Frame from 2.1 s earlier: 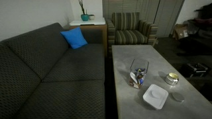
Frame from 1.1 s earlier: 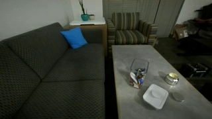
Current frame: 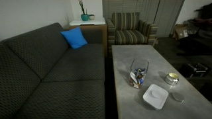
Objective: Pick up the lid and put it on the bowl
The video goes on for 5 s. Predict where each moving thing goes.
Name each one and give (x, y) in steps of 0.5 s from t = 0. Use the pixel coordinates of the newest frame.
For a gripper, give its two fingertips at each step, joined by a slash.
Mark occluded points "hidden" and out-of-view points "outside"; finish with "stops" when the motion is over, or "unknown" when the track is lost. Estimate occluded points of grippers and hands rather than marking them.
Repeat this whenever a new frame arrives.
gripper: outside outside outside outside outside outside outside outside outside outside/(197, 60) outside/(195, 59)

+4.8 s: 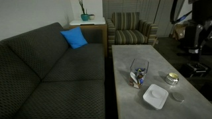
white square lid: (156, 97) (156, 97) (156, 97) (156, 97) (156, 97) (156, 97) (156, 97) (156, 97) (155, 96) (153, 94) (153, 93)
gripper: outside/(196, 59) (211, 53)/(192, 60) (189, 64)/(174, 72) (173, 76)/(163, 84) (170, 79)/(161, 87) (163, 80)/(154, 87) (163, 85)/(154, 91) (159, 90)/(151, 97) (158, 92)/(150, 98) (156, 90)/(150, 94) (154, 89)/(150, 93)

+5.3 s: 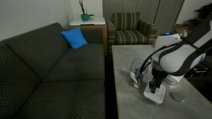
white square lid: (155, 93) (161, 84) (162, 75) (160, 65) (157, 56) (150, 58) (142, 60) (142, 61) (141, 63) (141, 67) (142, 68)
gripper: (157, 88)/(153, 92) (164, 80)/(160, 84) (164, 70)/(160, 75) (170, 58)/(165, 63) (159, 50)/(154, 55) (152, 48)/(146, 52) (145, 56)/(141, 59) (143, 58)/(139, 62) (143, 59)/(141, 63) (143, 63)/(140, 67) (144, 63)/(141, 68)

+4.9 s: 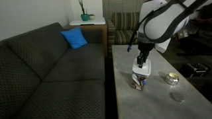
gripper: (143, 63)/(141, 67) (146, 61)/(141, 69) (150, 60)/(144, 69) (149, 57)/(144, 65) (147, 60)/(144, 63) (143, 63)/(142, 63) (141, 65)/(141, 65) (141, 66)/(141, 66) (141, 66)/(141, 66) (141, 66)/(141, 66) (142, 65)/(142, 65)

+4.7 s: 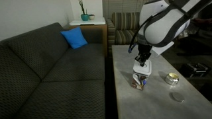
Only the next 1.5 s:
gripper: (142, 65)/(142, 66) (143, 64)/(143, 64) (146, 60)/(146, 60) (151, 56)/(147, 60)

